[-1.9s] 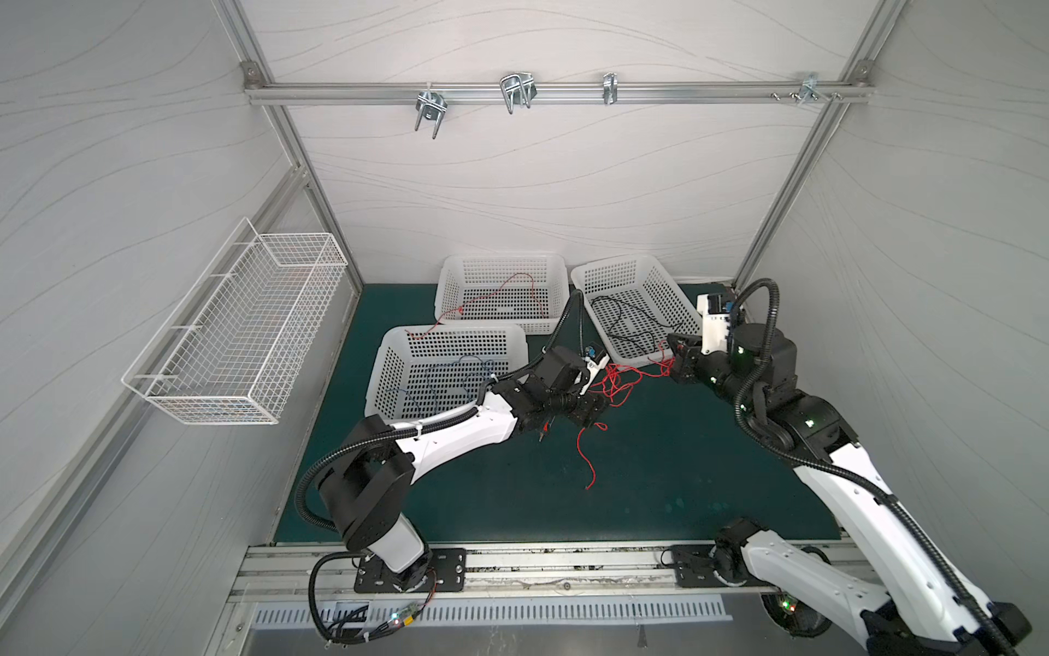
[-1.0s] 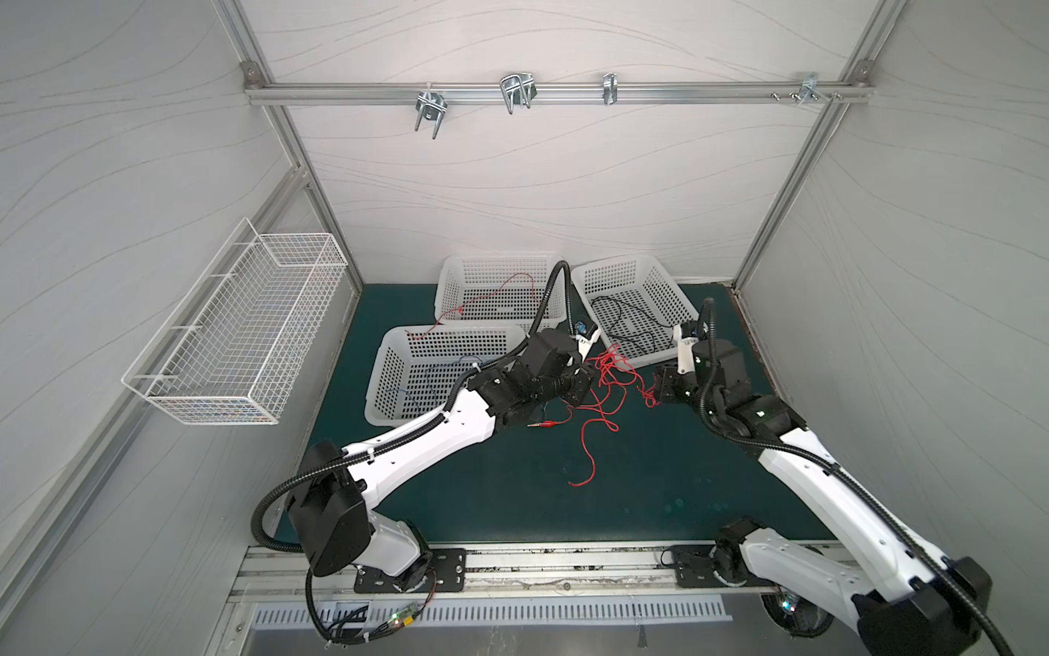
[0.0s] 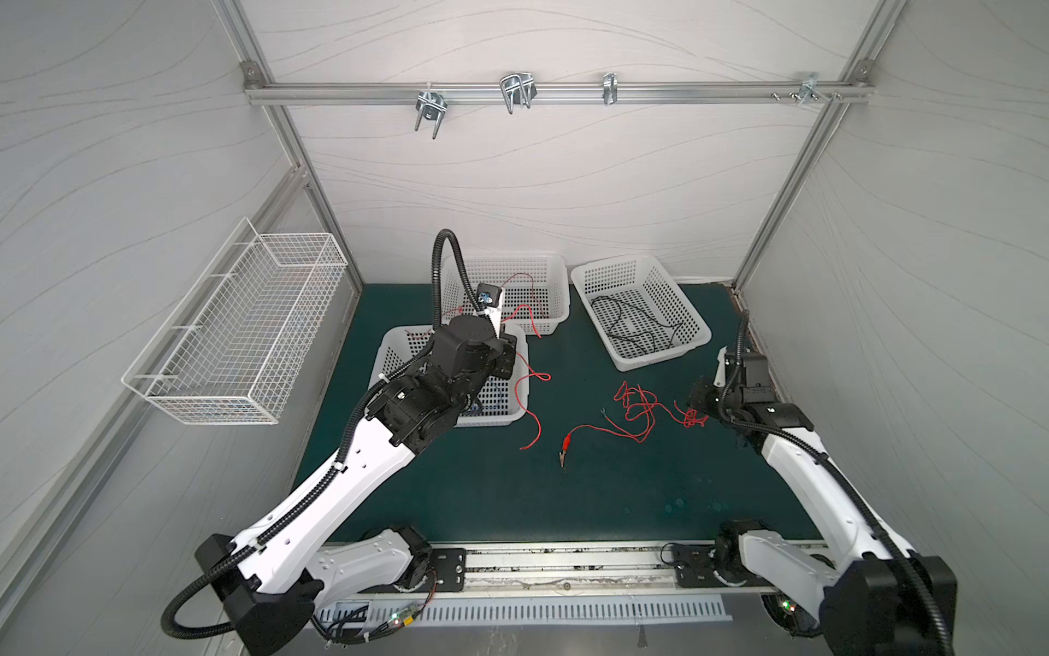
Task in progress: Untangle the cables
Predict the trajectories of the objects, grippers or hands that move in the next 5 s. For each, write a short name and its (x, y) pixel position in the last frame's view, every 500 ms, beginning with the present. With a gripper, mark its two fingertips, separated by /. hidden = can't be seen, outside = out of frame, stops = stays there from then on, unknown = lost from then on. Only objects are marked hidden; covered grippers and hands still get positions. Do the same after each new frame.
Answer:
thin red cable: (529, 382) (531, 358) (536, 317) (527, 305) stops
red cable with alligator clip: (611, 421) (609, 422) (608, 427) (607, 435) (606, 442) (606, 444) (606, 439) (610, 421) stops
knotted red cable: (662, 407) (652, 405) (648, 410) (651, 423) (656, 432) (657, 435) (652, 428) (649, 402) (649, 408) stops
left gripper: (515, 344)/(513, 351) (514, 320)/(512, 326) (512, 277)/(510, 284) (504, 275)/(503, 282) (500, 284)/(498, 296) (500, 289)/(497, 307) (520, 290)/(520, 312) (556, 344)/(552, 369) (608, 379)/(600, 402) (626, 390)/(618, 412) (643, 399)/(636, 413)
right gripper: (695, 403)/(697, 412) (684, 400)/(686, 408) (682, 403)/(684, 411) (690, 415)/(690, 424) (698, 425)/(698, 435) (700, 428)/(700, 438) (695, 421)/(695, 431) (690, 397)/(690, 407) stops

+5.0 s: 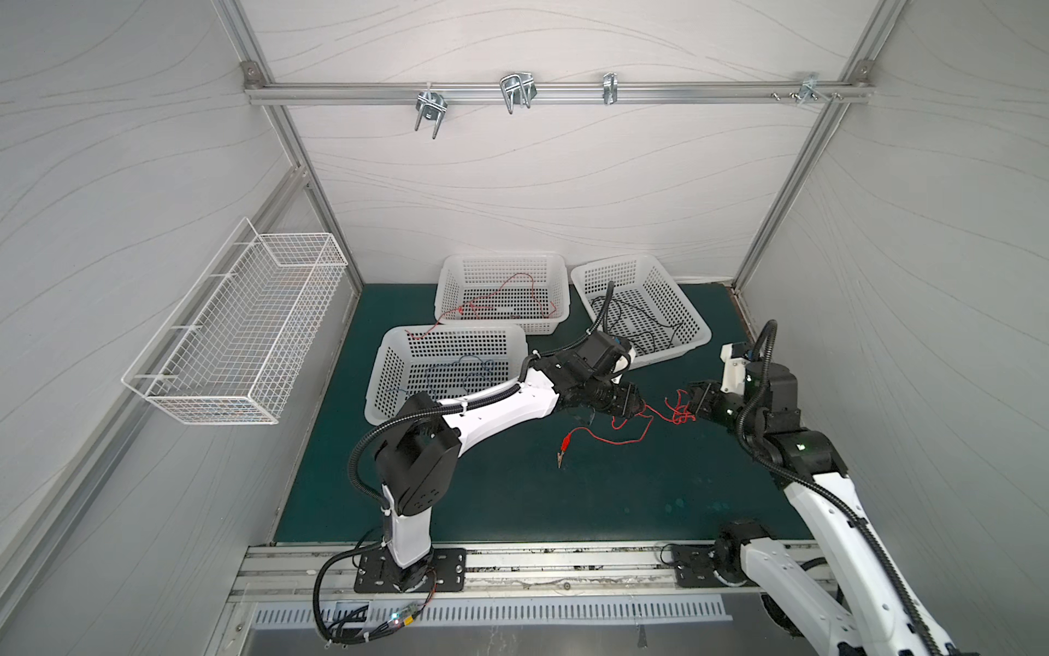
red cable with alligator clip: (610, 426) (608, 426) (606, 425) (601, 405) (585, 387) (559, 321) (551, 281) (534, 251) (514, 277) (511, 302) (509, 304)
knotted red cable: (657, 408) (657, 408) (657, 410) (647, 426) (643, 429) (643, 425) (644, 425) (648, 429) stops
left gripper: (643, 399)/(636, 413) (639, 400)/(636, 408) (631, 397)/(628, 405) (624, 375)/(621, 382) (602, 349)/(599, 356) (570, 297)/(568, 304) (548, 235)/(548, 242) (534, 211)/(534, 218) (524, 241)/(524, 250) (527, 289)/(527, 309) (542, 297)/(541, 320)
right gripper: (687, 395)/(687, 405) (685, 395)/(685, 405) (685, 395)/(685, 405) (682, 409)/(683, 418) (677, 414)/(679, 422) (674, 413)/(676, 421) (675, 416)/(677, 424) (682, 422)/(683, 430) (686, 428)/(688, 437) stops

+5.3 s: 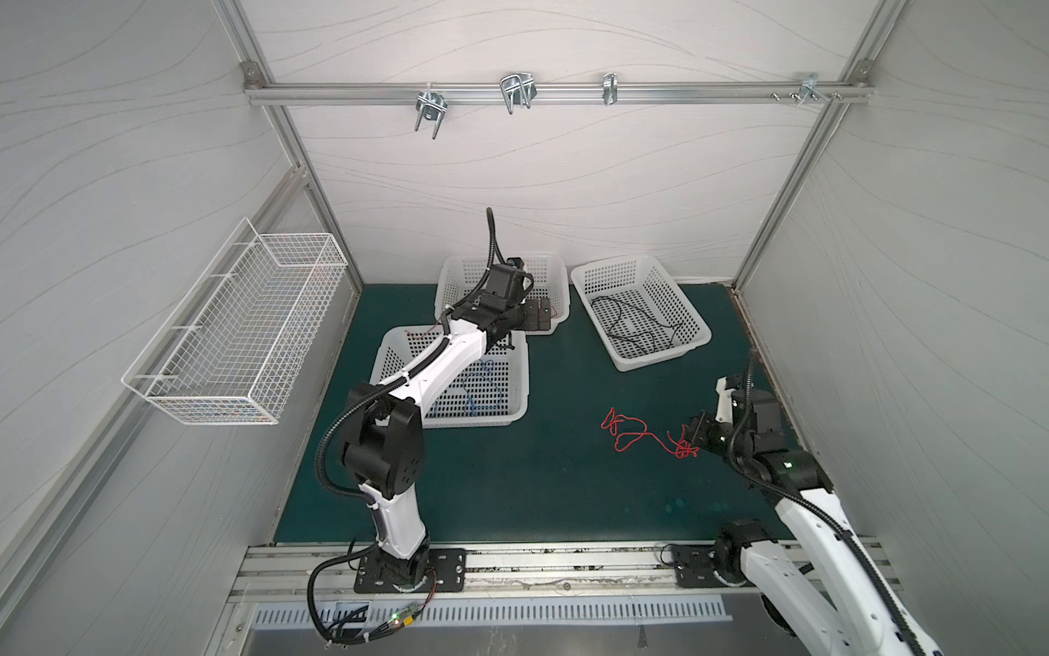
knotted red cable: (651, 435) (643, 426) (643, 420) (645, 416) (648, 414) (632, 411) (618, 394) (606, 367) (560, 294) (532, 293) (527, 301)
left gripper: (551, 302)/(549, 326) (594, 361)/(587, 385) (615, 387)/(604, 410) (617, 397)/(609, 413) (606, 401)/(602, 410) (594, 398)/(592, 404) (588, 386)/(586, 393) (570, 362)/(568, 369) (534, 299)/(533, 306) (512, 292)/(512, 302) (511, 299)/(511, 316)
right gripper: (688, 430)/(688, 440) (682, 420)/(682, 430) (677, 412)/(677, 421) (675, 404)/(675, 415) (685, 397)/(682, 413) (692, 393)/(688, 414) (690, 390)/(686, 413) (683, 390)/(683, 413) (681, 394)/(682, 416) (688, 407)/(688, 428) (685, 407)/(685, 428)

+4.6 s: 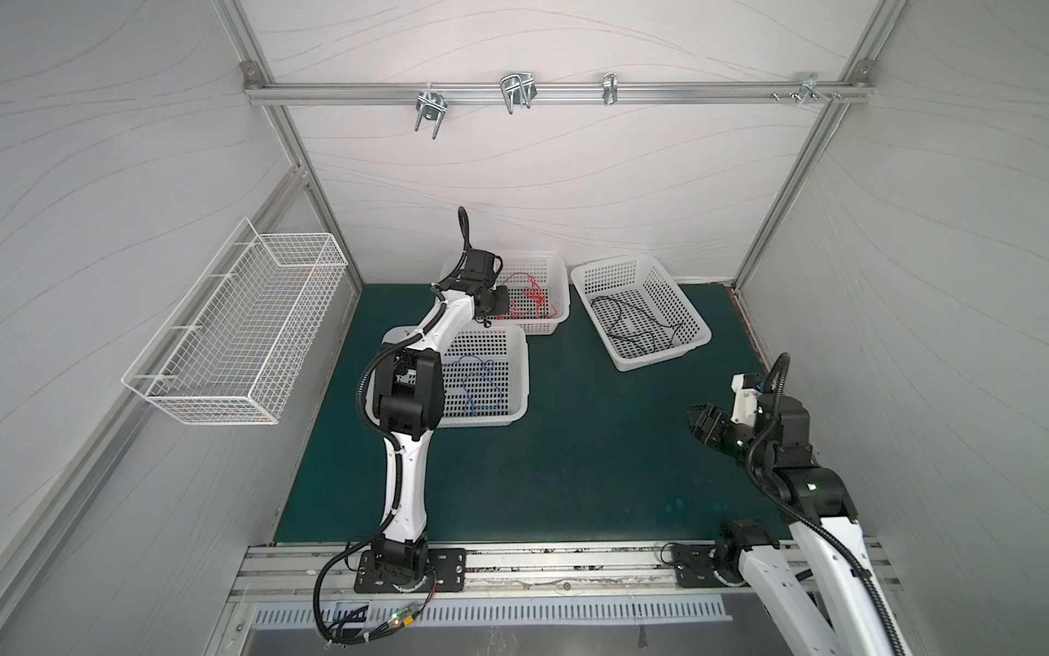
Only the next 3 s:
left gripper: (508, 294)/(508, 305) (511, 301)/(511, 319) (515, 308)/(515, 333) (490, 369)/(490, 399) (468, 381)/(468, 408) (459, 381)/(459, 407) (457, 372)/(457, 397)
right gripper: (690, 410)/(690, 431) (684, 406)/(683, 427) (679, 402)/(677, 423) (679, 390)/(679, 413) (666, 384)/(665, 407) (661, 375)/(660, 398) (662, 371)/(661, 394)

